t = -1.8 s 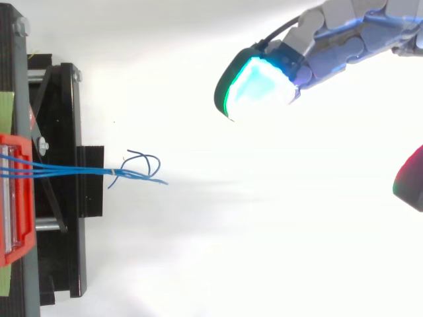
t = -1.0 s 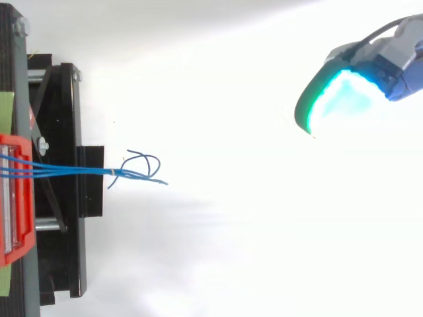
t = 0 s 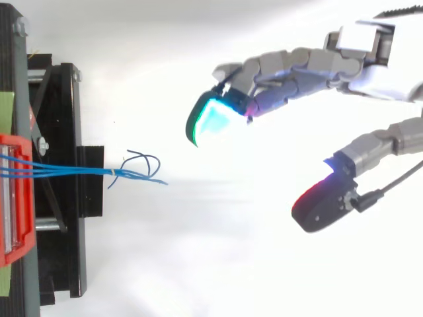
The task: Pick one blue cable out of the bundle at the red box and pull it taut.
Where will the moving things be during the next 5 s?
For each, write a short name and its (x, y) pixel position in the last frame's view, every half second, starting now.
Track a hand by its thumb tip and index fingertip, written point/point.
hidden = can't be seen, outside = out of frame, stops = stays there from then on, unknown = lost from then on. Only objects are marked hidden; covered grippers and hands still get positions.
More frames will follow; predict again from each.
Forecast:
robot hand: (290, 208)/(204, 143) (259, 190)/(189, 131) (228, 172)/(175, 119) (222, 183)/(172, 127) (216, 196)/(162, 126) (158, 186)/(119, 137) (143, 197)/(106, 152) (127, 209)/(94, 168) (117, 211)/(84, 176) (113, 209)/(84, 194) (109, 212)/(88, 200)

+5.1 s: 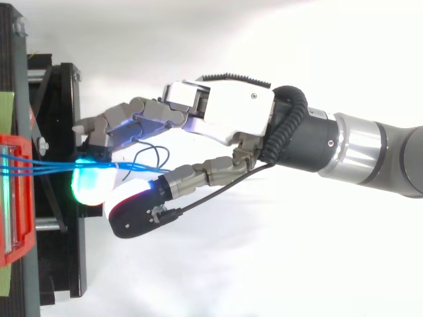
blue cable bundle: (91, 165) (93, 150) (90, 143) (91, 147) (92, 150) (93, 153) (94, 159) (96, 165) (98, 165) (99, 168) (101, 170)
robot hand: (108, 213)/(89, 200) (108, 197)/(93, 186) (110, 183)/(91, 171) (110, 178)/(93, 169) (109, 172)/(95, 167) (109, 167)/(96, 164) (117, 175)/(106, 170) (126, 182)/(115, 175) (128, 185)/(119, 177) (129, 188)/(120, 179) (132, 192)/(121, 179)

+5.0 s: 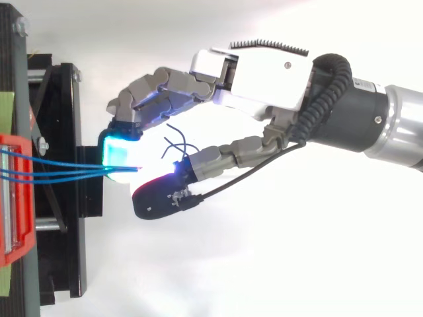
robot hand: (132, 192)/(121, 179) (147, 206)/(132, 181) (137, 191)/(130, 181) (134, 187)/(129, 181) (133, 186)/(128, 180) (132, 186)/(127, 180) (134, 188)/(127, 181) (134, 189)/(127, 181) (133, 190)/(126, 182) (135, 197)/(127, 183) (137, 202)/(127, 184)

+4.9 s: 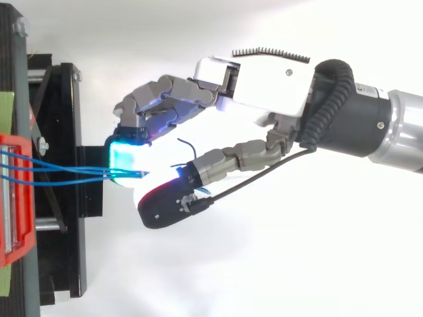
blue cable bundle: (103, 173) (103, 173) (103, 172) (103, 170) (103, 168) (103, 168) (103, 166) (103, 156) (103, 157) (103, 157) (103, 153)
robot hand: (137, 203)/(127, 184) (135, 197)/(126, 184) (133, 193)/(125, 184) (132, 192)/(125, 182) (129, 187)/(125, 181) (129, 186)/(126, 180) (130, 186)/(122, 182) (128, 170)/(119, 180) (136, 202)/(123, 184) (126, 170)/(122, 184) (135, 190)/(123, 178)

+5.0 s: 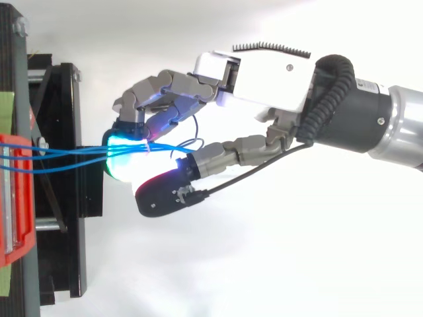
blue cable bundle: (103, 153) (104, 141) (104, 133) (104, 131) (104, 128) (104, 127) (104, 127) (105, 128) (106, 127) (106, 128) (107, 131)
robot hand: (135, 192)/(124, 178) (123, 156)/(118, 165) (120, 157)/(114, 158) (117, 149)/(112, 155) (115, 140)/(112, 152) (122, 166)/(112, 151) (118, 148)/(112, 149) (112, 141)/(109, 148) (108, 143)/(105, 146) (115, 163)/(105, 147) (119, 148)/(116, 146)

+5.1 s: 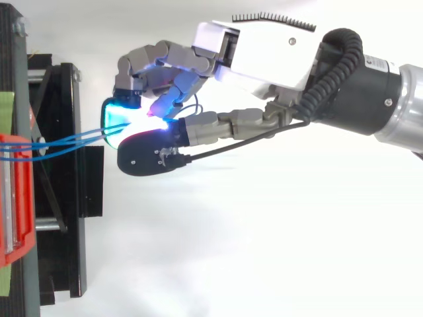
blue cable bundle: (107, 131) (109, 130) (111, 128) (115, 125) (115, 123) (116, 123) (116, 123) (116, 125) (116, 132) (116, 138) (116, 141)
robot hand: (120, 145)/(118, 146) (124, 138)/(124, 141) (129, 130)/(129, 136) (137, 130)/(133, 129) (136, 121)/(136, 126) (140, 130)/(135, 126) (138, 124)/(134, 126) (137, 120)/(134, 126) (141, 133)/(135, 128) (144, 148)/(134, 133) (144, 152)/(133, 138)

